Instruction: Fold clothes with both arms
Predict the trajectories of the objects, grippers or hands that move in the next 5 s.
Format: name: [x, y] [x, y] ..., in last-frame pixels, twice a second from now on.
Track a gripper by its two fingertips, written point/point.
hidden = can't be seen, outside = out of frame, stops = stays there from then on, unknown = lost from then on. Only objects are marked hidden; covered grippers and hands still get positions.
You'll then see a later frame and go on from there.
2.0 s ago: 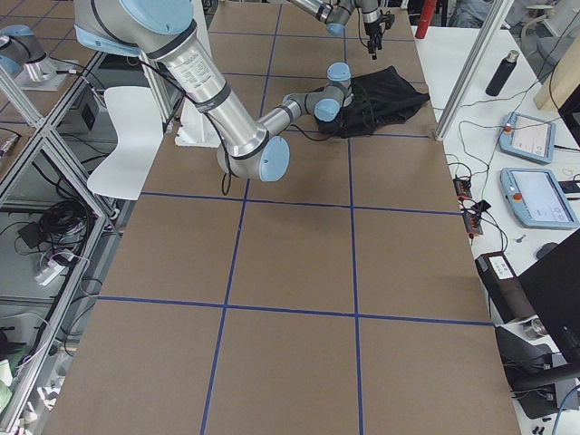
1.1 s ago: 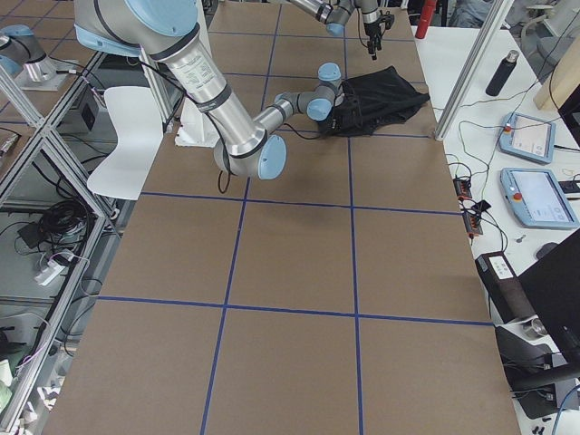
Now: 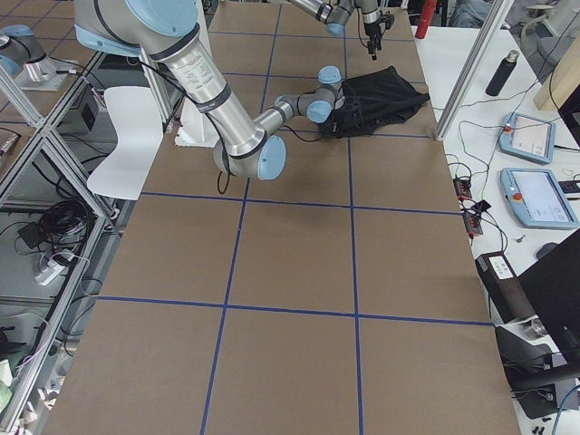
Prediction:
black garment: [372, 103] [372, 103] [363, 106] [354, 110] [339, 115] stops
robot's right gripper: [341, 130]/[339, 138] [340, 132]/[340, 134] [337, 128]/[337, 129] [311, 129]/[311, 130] [290, 129]/[289, 130] [289, 129]/[288, 133] [303, 117]/[300, 132] [303, 115]/[302, 127] [291, 123]/[292, 131] [287, 126]/[289, 132] [286, 126]/[288, 131]

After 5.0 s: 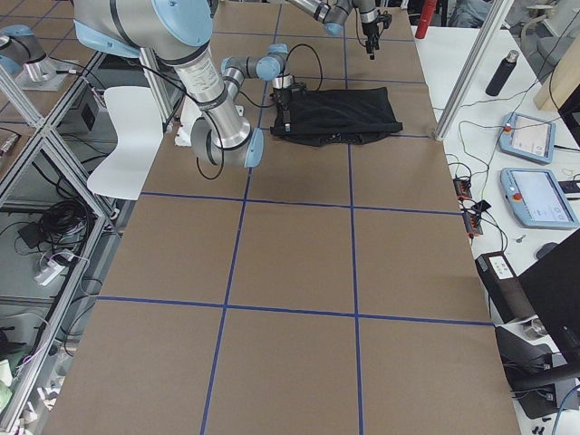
robot's right gripper: [285, 126]/[288, 131] [285, 129]/[288, 133] [288, 129]/[292, 133] [284, 136]/[287, 140] [281, 130]/[285, 134] [285, 118]/[288, 123] [279, 122]/[282, 127] [277, 127]/[280, 132] [279, 131]/[279, 132] [275, 143]/[275, 143] [271, 146]/[272, 148]

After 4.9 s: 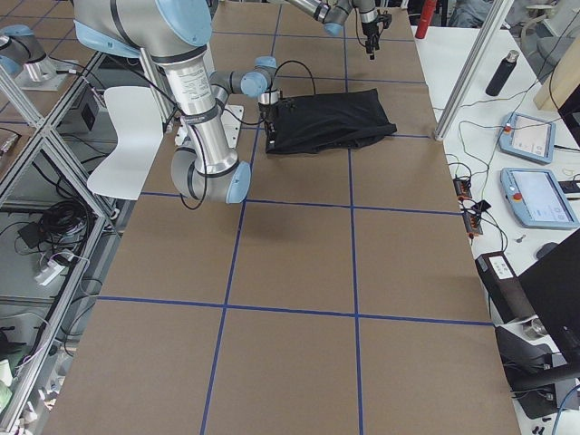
robot's right gripper: [271, 147]/[272, 148] [279, 133]/[283, 141] [288, 135]/[292, 144] [287, 138]/[292, 146] [288, 141]/[292, 147] [288, 144]/[288, 144] [288, 143]/[288, 143] [281, 151]/[281, 151] [280, 148]/[282, 152] [299, 135]/[303, 144] [313, 139]/[318, 147]

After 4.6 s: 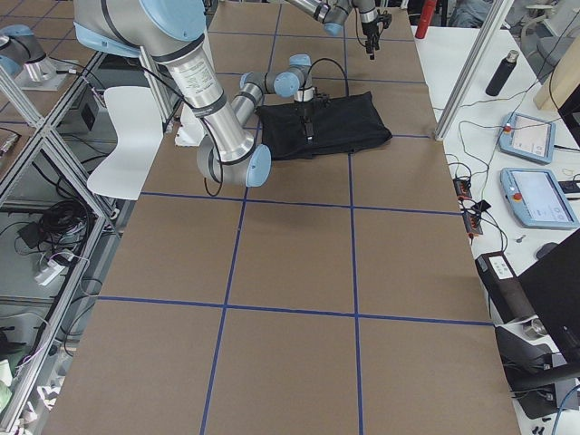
robot's left gripper: [376, 52]/[371, 61] [376, 52]/[371, 61] [376, 53]/[371, 61] [376, 53]/[371, 61] [376, 53]/[371, 61] [376, 53]/[371, 61] [376, 53]/[371, 62] [376, 53]/[371, 62] [376, 53]/[371, 61] [361, 61]/[359, 67] [322, 79]/[322, 82]
robot's right gripper: [304, 135]/[308, 144] [314, 141]/[320, 149] [318, 146]/[325, 153] [323, 156]/[331, 163] [321, 148]/[329, 156] [308, 142]/[314, 150] [312, 146]/[318, 154] [320, 153]/[327, 160] [327, 157]/[334, 165] [335, 148]/[341, 159] [328, 150]/[334, 164]

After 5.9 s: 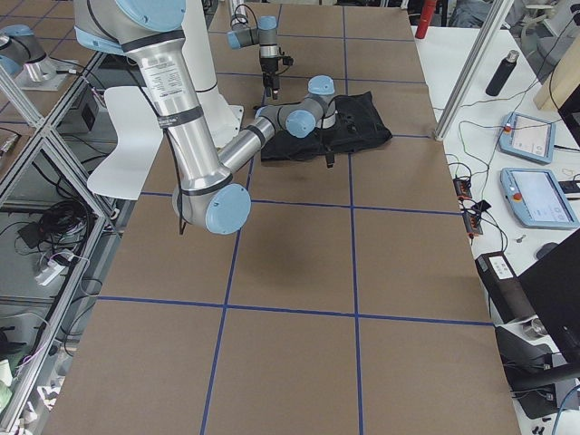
robot's left gripper: [268, 98]/[274, 101] [258, 105]/[264, 107] [253, 109]/[258, 111] stops
robot's right gripper: [325, 151]/[330, 167] [325, 150]/[330, 166] [325, 150]/[330, 166] [325, 150]/[329, 166] [325, 150]/[329, 166] [324, 150]/[329, 166] [324, 151]/[328, 167] [316, 144]/[316, 161] [302, 137]/[300, 154] [297, 141]/[295, 156] [298, 148]/[296, 160]

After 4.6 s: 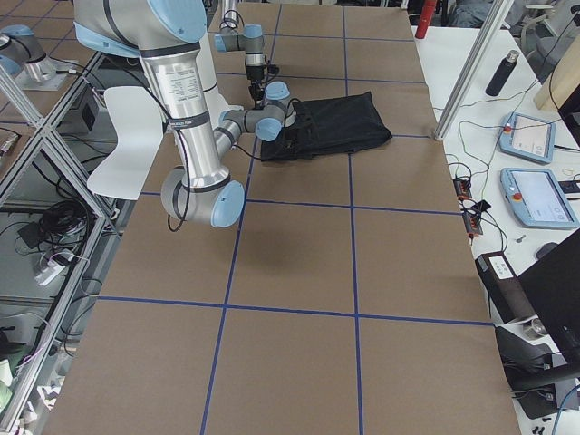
black garment: [322, 128] [322, 128] [322, 128] [319, 128] [314, 129] [309, 130] [315, 130] [324, 128] [333, 126] [341, 127] [345, 127]
robot's left gripper: [257, 110]/[257, 110] [257, 110]/[257, 110] [257, 110]/[257, 110] [257, 110]/[257, 110] [256, 106]/[256, 106] [251, 95]/[251, 95] [266, 89]/[266, 89] [295, 81]/[295, 81] [331, 80]/[331, 80] [357, 88]/[357, 88] [372, 98]/[372, 98]
robot's right gripper: [297, 143]/[295, 158] [298, 149]/[297, 159] [298, 153]/[298, 154] [298, 150]/[298, 151] [291, 149]/[291, 150] [278, 146]/[278, 147] [287, 140]/[287, 141] [309, 132]/[309, 133] [329, 128]/[329, 129] [345, 132]/[345, 133] [349, 140]/[349, 140]

